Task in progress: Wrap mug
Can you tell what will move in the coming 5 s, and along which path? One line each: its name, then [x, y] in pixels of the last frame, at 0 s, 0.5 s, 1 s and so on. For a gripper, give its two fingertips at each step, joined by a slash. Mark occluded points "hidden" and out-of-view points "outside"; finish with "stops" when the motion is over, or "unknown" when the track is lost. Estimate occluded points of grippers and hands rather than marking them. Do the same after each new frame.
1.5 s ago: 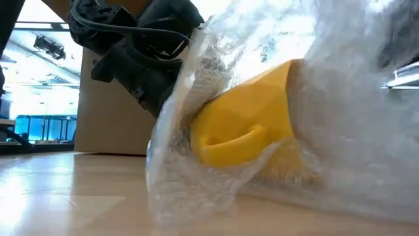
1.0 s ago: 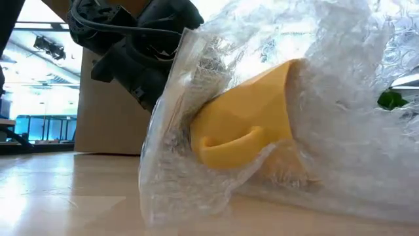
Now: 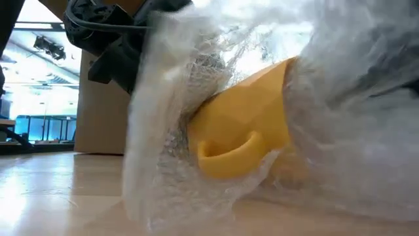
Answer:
yellow mug: [253, 126] [250, 128] [247, 129] [246, 130] [252, 130] [257, 130] [264, 128] [250, 127] [244, 119] [241, 108] [219, 108]
clear bubble wrap sheet: [278, 115] [265, 124] [251, 134] [236, 132] [217, 124] [209, 120] [209, 118] [233, 128] [249, 128] [263, 125] [245, 128]
open cardboard box: [147, 85] [147, 85] [147, 85] [147, 85] [147, 85] [147, 85] [147, 85] [147, 85] [148, 84] [149, 82] [136, 82]
left gripper: [203, 153]/[209, 147] [203, 152]/[209, 146] [203, 151]/[209, 145] [204, 151]/[210, 144] [204, 151]/[211, 144] [204, 151]/[211, 144] [204, 151]/[211, 144] [205, 151]/[212, 144] [206, 149]/[213, 142] [206, 146]/[214, 140] [183, 141]/[191, 134]
right gripper: [329, 102]/[340, 105] [297, 110]/[306, 115] [265, 118]/[272, 126] [270, 123]/[276, 133] [301, 125]/[308, 132] [322, 117]/[327, 125] [371, 62]/[377, 71] [312, 94]/[319, 103] [267, 90]/[275, 98] [233, 72]/[242, 78] [219, 82]/[229, 88]

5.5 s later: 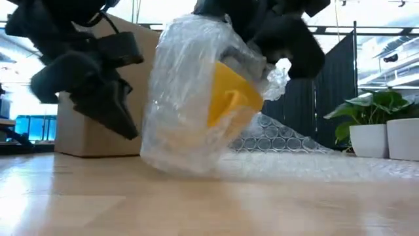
yellow mug: [211, 111] [211, 117] [229, 118] stops
clear bubble wrap sheet: [239, 119] [249, 121] [254, 124] [254, 125] [254, 124] [265, 123] [279, 119] [284, 119] [286, 119] [288, 118] [283, 122]
left gripper: [131, 140]/[138, 135] [164, 171]/[170, 167] [140, 157]/[147, 150] [154, 109]/[160, 103] [175, 60]/[181, 55] [191, 43]/[197, 38] [214, 41]/[221, 36] [230, 48]/[236, 44] [226, 71]/[232, 66] [219, 92]/[226, 87] [218, 92]/[224, 88]
right gripper: [213, 75]/[224, 80] [206, 72]/[217, 75] [212, 73]/[223, 76] [213, 60]/[225, 62] [218, 39]/[231, 40] [251, 8]/[264, 8] outside outside outside outside [326, 57]/[347, 63]

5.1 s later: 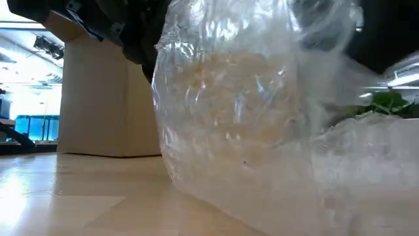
yellow mug: [230, 117] [227, 115] [219, 115] [220, 115] [223, 116] [228, 119] stops
clear bubble wrap sheet: [278, 126] [265, 130] [249, 128] [237, 126] [227, 124] [221, 122] [219, 124] [243, 127] [253, 127] [257, 126] [261, 127]
left gripper: [216, 93]/[223, 88] [213, 85]/[219, 80] [193, 69]/[200, 64] [187, 62]/[194, 57] [186, 58]/[192, 51] [192, 59]/[198, 49] [196, 59]/[202, 49] [199, 33]/[206, 27] [200, 45]/[206, 40] [201, 58]/[207, 53] [204, 56]/[209, 51]
right gripper: [304, 46]/[324, 51] [226, 36]/[239, 36] [213, 45]/[226, 45] [221, 62]/[234, 63] [223, 55]/[236, 56] [217, 12]/[228, 12] [242, 40]/[255, 38] [236, 83]/[247, 83] [231, 77]/[242, 77] [228, 69]/[240, 69] [223, 79]/[236, 79]

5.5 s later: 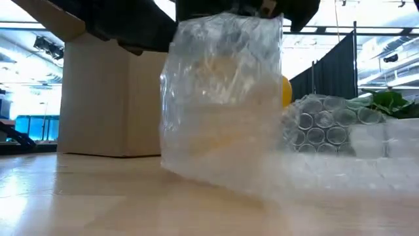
yellow mug: [229, 118] [240, 119] [245, 119] [245, 119] [245, 119] [244, 119] [245, 119] [249, 119] [253, 118] [255, 118] [257, 119]
clear bubble wrap sheet: [265, 128] [275, 126] [278, 125] [284, 125] [285, 124] [281, 122] [278, 121] [278, 121] [278, 121] [281, 122] [284, 122]
left gripper: [206, 54]/[211, 49] [212, 58]/[217, 52] [216, 61]/[220, 56] [205, 50]/[210, 44] [201, 44]/[206, 39] [206, 49]/[211, 44] [209, 52]/[213, 47] outside outside outside outside
right gripper: [219, 88]/[232, 88] [238, 63]/[250, 62] outside [245, 98]/[257, 98] [243, 87]/[255, 87] [238, 67]/[251, 67] [236, 55]/[249, 55] [236, 52]/[250, 52] [236, 50]/[252, 50] [238, 51]/[254, 51] [242, 55]/[256, 55]

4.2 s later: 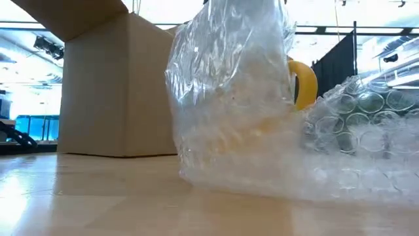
yellow mug: [254, 118] [256, 119] [258, 120] [259, 120] [260, 121] [262, 122] [262, 122] [262, 122] [261, 122] [255, 123] [251, 124]
clear bubble wrap sheet: [278, 121] [282, 122] [286, 123] [290, 122] [293, 122] [288, 131] [288, 132] [288, 134] [288, 135] [287, 138] [286, 139]
left gripper: outside outside outside [217, 63]/[221, 58] [219, 66]/[223, 61] [222, 65]/[226, 60] [222, 66]/[226, 61] [227, 71]/[231, 66] [227, 72]/[231, 67] [225, 74]/[229, 69] [224, 67]/[229, 60]
right gripper: [236, 49]/[252, 49] [239, 53]/[255, 53] [243, 57]/[257, 57] [251, 70]/[264, 70] [262, 88]/[273, 88] [263, 74]/[273, 74] [269, 75]/[278, 75] [257, 82]/[268, 82] [251, 30]/[259, 31] [243, 76]/[253, 77] [243, 71]/[251, 72]

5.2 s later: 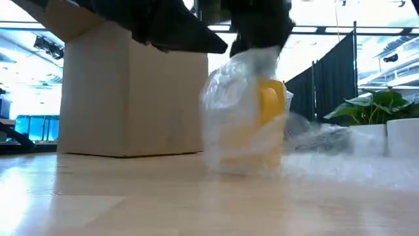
yellow mug: [251, 124] [257, 123] [259, 123] [264, 123] [268, 123] [268, 123] [269, 123] [269, 123] [269, 123] [269, 123] [261, 126]
clear bubble wrap sheet: [285, 138] [287, 138] [287, 137] [293, 138] [297, 138] [296, 136] [295, 134] [295, 134] [296, 134] [296, 135] [294, 142]
left gripper: [223, 54]/[228, 46] [212, 62]/[217, 55] [208, 67]/[213, 60] [206, 69]/[210, 63] [207, 73]/[212, 67] [213, 79]/[218, 72] [219, 83]/[224, 77] [230, 82]/[235, 76] [239, 81]/[244, 75] [241, 77]/[245, 70] [230, 75]/[234, 68]
right gripper: [249, 85]/[259, 85] [253, 95]/[263, 95] [242, 83]/[251, 83] [246, 98]/[255, 98] [260, 107]/[270, 107] [268, 94]/[277, 94] [273, 81]/[282, 81] [271, 69]/[280, 69] [271, 56]/[280, 56] [275, 47]/[285, 45] [266, 95]/[275, 95]

